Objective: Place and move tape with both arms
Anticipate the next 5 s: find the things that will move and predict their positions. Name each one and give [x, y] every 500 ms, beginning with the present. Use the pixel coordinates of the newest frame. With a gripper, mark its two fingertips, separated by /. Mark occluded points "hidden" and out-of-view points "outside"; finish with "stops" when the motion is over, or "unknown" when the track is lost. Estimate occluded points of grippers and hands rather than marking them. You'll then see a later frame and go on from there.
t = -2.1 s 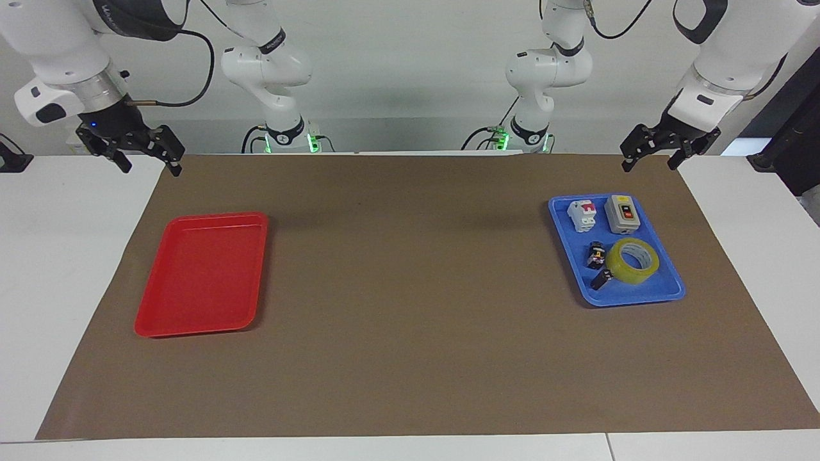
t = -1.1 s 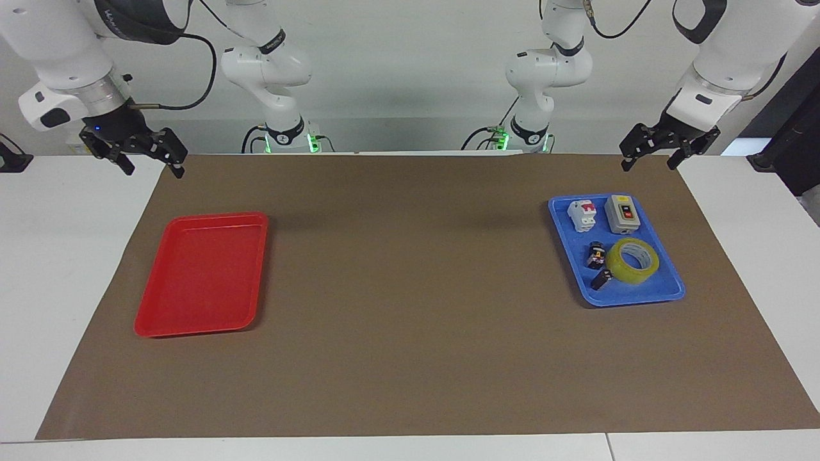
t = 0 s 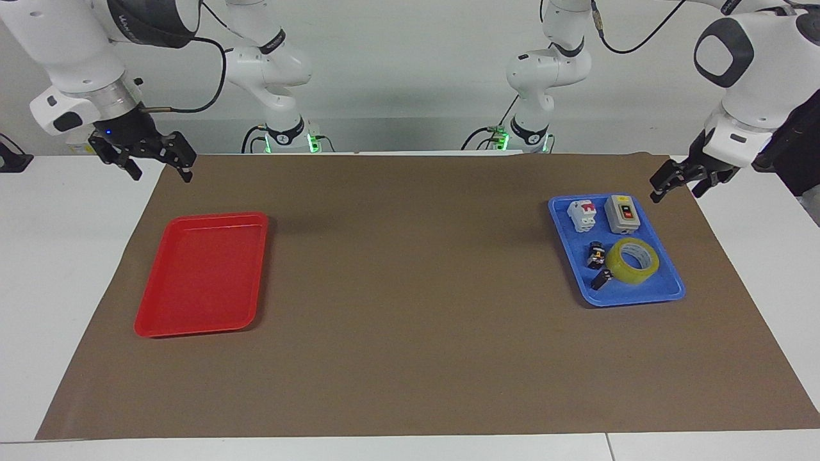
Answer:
yellow tape roll: [632, 261] [632, 261] [632, 261] [632, 261] [647, 253] [626, 232] [534, 236] [451, 248] [404, 256] stops
robot's left gripper: [657, 200]/[696, 194] [656, 242]/[689, 234] [642, 258]/[670, 249] [634, 260]/[654, 253] [655, 252]/[662, 250] [666, 219]/[673, 217] [542, 237]/[550, 235] [454, 245]/[462, 244] [417, 256]/[425, 255] [418, 256]/[425, 255] [422, 244]/[446, 240]

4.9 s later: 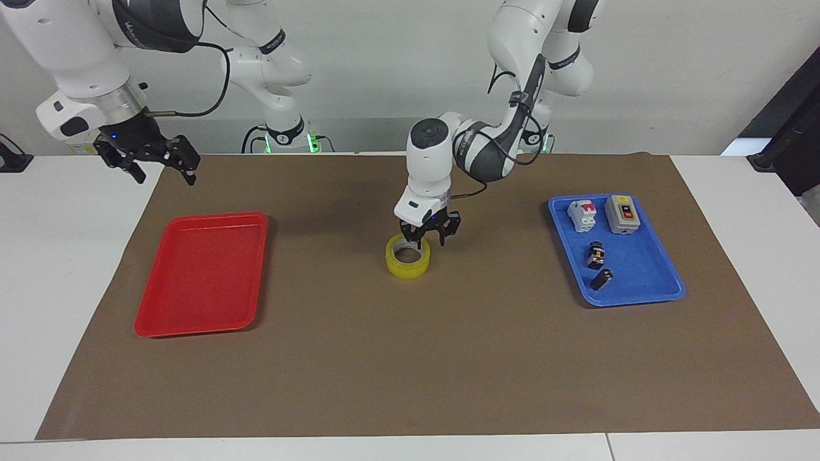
yellow tape roll: [407, 255] [407, 255] [407, 255] [407, 255] [405, 256] [362, 259] [245, 260] [203, 262] [210, 265] stops
robot's left gripper: [420, 247]/[440, 244] [481, 229]/[517, 223] [579, 228]/[617, 220] [648, 179]/[689, 175] [632, 170]/[673, 167] [623, 171]/[666, 169] stops
robot's right gripper: [144, 180]/[191, 182] [215, 189]/[262, 191] [361, 227]/[400, 225] [372, 249]/[406, 246] [381, 256]/[397, 255] [355, 260]/[363, 260] [211, 264]/[220, 263] [177, 268]/[186, 267] [185, 267]/[193, 266] [172, 267]/[196, 264] [145, 226]/[190, 224]

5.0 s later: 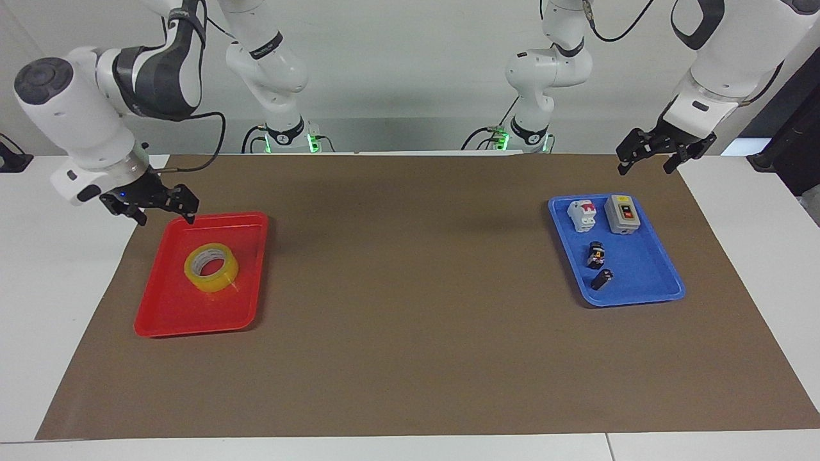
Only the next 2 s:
robot's right gripper: [145, 223]/[190, 222] [146, 167]/[195, 169] [150, 149]/[197, 153] [150, 158]/[196, 162] [148, 160]/[194, 165]

